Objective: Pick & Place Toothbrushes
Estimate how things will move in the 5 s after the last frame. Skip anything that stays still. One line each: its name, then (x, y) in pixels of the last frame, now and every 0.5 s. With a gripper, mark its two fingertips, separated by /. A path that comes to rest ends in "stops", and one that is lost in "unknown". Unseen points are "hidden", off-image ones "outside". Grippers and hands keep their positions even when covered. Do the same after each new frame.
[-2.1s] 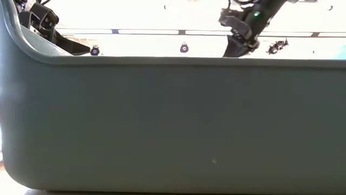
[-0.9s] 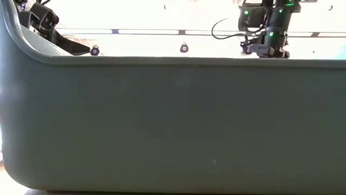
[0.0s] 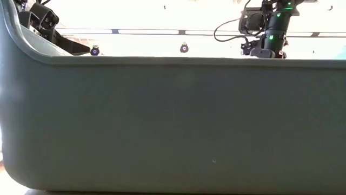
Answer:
right gripper: (260, 90)/(268, 88) (258, 88)/(266, 86) (256, 87)/(264, 86) (262, 95)/(270, 94) (268, 103)/(276, 102) (277, 111)/(283, 109) (283, 116)/(289, 114) (284, 117)/(291, 115) (284, 117)/(291, 115) (281, 119)/(287, 117) (276, 121)/(281, 120)

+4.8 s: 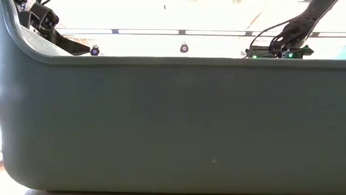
green and white toothbrush: hidden hidden hidden hidden hidden (236, 54) (218, 39) (201, 42) (181, 54) hidden hidden
right gripper: (276, 121)/(281, 120) (277, 120)/(280, 120) (277, 120)/(279, 119) (269, 107)/(271, 107) (249, 76)/(250, 76) (231, 53)/(232, 54) (214, 33)/(215, 35) (196, 35)/(197, 37) (178, 50)/(180, 52) (171, 72)/(173, 73) (173, 90)/(176, 90)

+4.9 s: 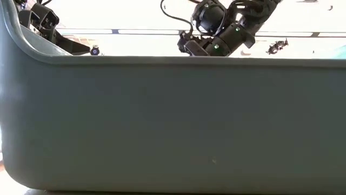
right gripper: (173, 90)/(175, 90) (172, 90)/(178, 90) (201, 68)/(205, 65) (230, 46)/(232, 41) (251, 48)/(251, 44) (270, 56)/(268, 54) (280, 72)/(277, 68) (286, 90)/(281, 84) (285, 91)/(280, 85) (284, 94)/(279, 87) (289, 105)/(283, 97)

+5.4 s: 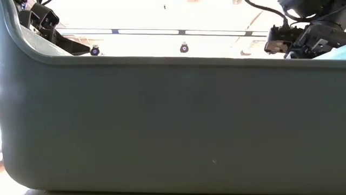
green and white toothbrush: hidden hidden hidden hidden hidden hidden hidden hidden hidden (276, 55) (254, 32)
right gripper: (274, 93)/(270, 87) (259, 74)/(252, 68) (292, 108)/(280, 100) (300, 111)/(288, 104) (305, 117)/(293, 110) (306, 121)/(299, 116) (304, 116)/(300, 113) (301, 108)/(297, 105) (296, 95)/(292, 93) (280, 53)/(277, 51) (263, 21)/(260, 19)

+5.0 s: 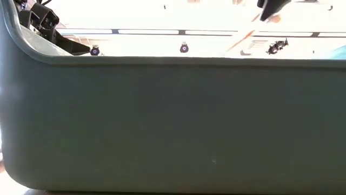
green and white toothbrush: (254, 32) (229, 49) (205, 69) hidden hidden hidden hidden hidden hidden hidden hidden
left gripper: (90, 48)/(90, 51) (90, 48)/(90, 51) (90, 48)/(90, 51) (90, 48)/(90, 51) (90, 48)/(90, 51) (90, 48)/(90, 51) (90, 48)/(90, 51) (90, 48)/(90, 51) (89, 47)/(89, 51) (89, 47)/(89, 50) (86, 62)/(86, 66)
right gripper: (263, 21)/(260, 19) (234, 40)/(230, 37) (206, 62)/(204, 59) (200, 62)/(198, 58) (199, 64)/(198, 59) (197, 65)/(198, 60) (215, 76)/(211, 69) (238, 84)/(229, 77) (237, 78)/(234, 74) (236, 72)/(238, 70) (238, 76)/(240, 74)

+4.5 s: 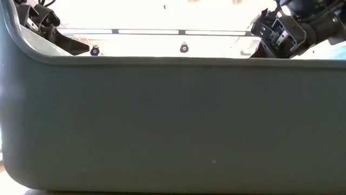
left gripper: (89, 47)/(89, 50) (86, 62)/(86, 66) (83, 78)/(83, 81) (88, 80)/(87, 83) (94, 78)/(94, 81) (101, 76)/(100, 79) (102, 79)/(102, 82) (103, 84)/(102, 87) (100, 91)/(99, 94) (97, 97)/(96, 101) (97, 101)/(96, 104)
right gripper: (236, 72)/(238, 70) (238, 76)/(240, 74) (240, 80)/(242, 78) (237, 77)/(240, 75) (234, 72)/(237, 71) (231, 67)/(234, 66) (230, 70)/(233, 70) (230, 75)/(233, 75) (231, 79)/(234, 79) (232, 83)/(236, 82) (234, 83)/(238, 82)

